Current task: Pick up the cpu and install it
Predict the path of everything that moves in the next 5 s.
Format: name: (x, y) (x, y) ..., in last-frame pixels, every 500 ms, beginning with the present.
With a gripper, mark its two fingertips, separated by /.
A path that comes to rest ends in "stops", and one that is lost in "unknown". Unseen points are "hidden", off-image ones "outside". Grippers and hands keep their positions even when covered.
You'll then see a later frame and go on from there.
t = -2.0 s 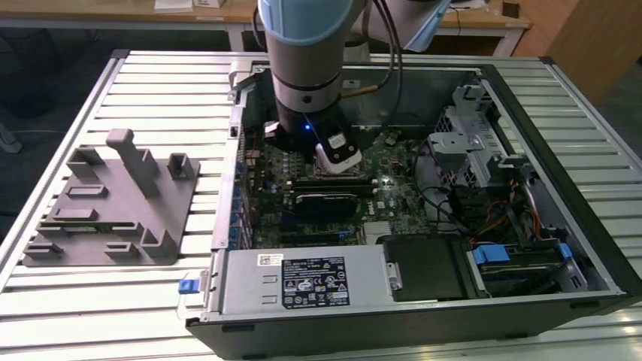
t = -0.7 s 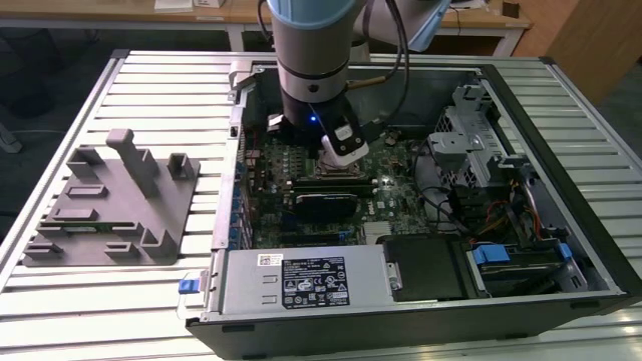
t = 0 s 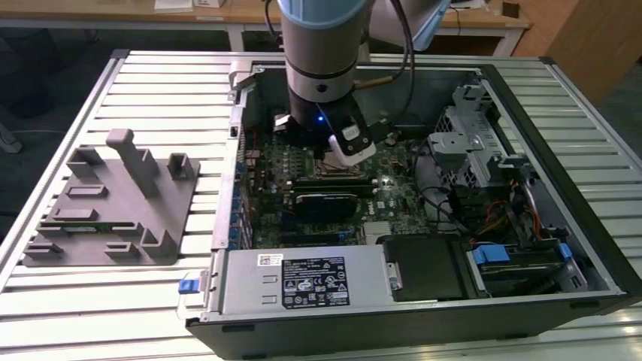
gripper: (319, 154)/(318, 154) (323, 155)/(323, 155) (327, 157)/(326, 157) (328, 160)/(327, 160) (328, 161)/(327, 161) stops

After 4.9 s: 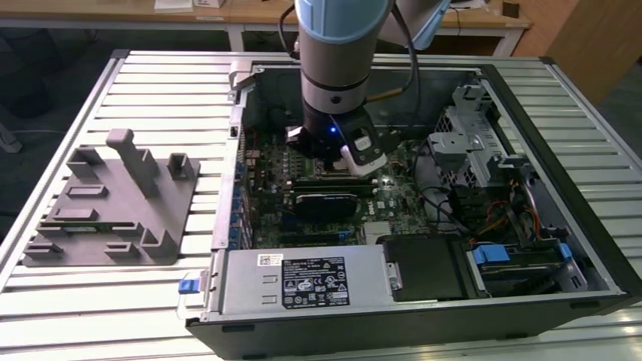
gripper: (328, 166)/(327, 166) (326, 167)/(326, 167) (322, 169)/(322, 169) (321, 171)/(321, 171) (320, 173)/(320, 173) (319, 174)/(318, 174) stops

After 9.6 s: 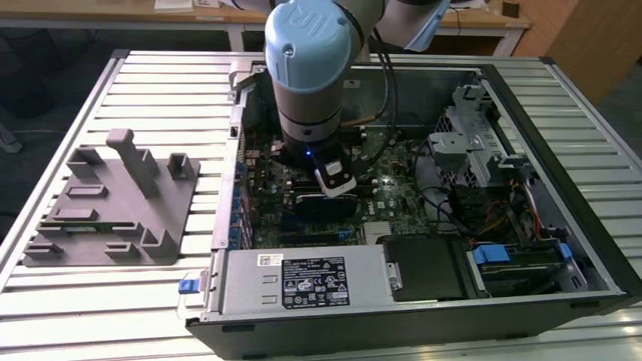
gripper: (312, 174)/(311, 174) (312, 172)/(311, 172) (312, 166)/(312, 166) (312, 159)/(312, 159) (314, 162)/(313, 161) (317, 163)/(316, 163) (321, 160)/(320, 160) (324, 158)/(324, 158) (328, 156)/(327, 156) (332, 154)/(332, 154) (337, 152)/(337, 152)

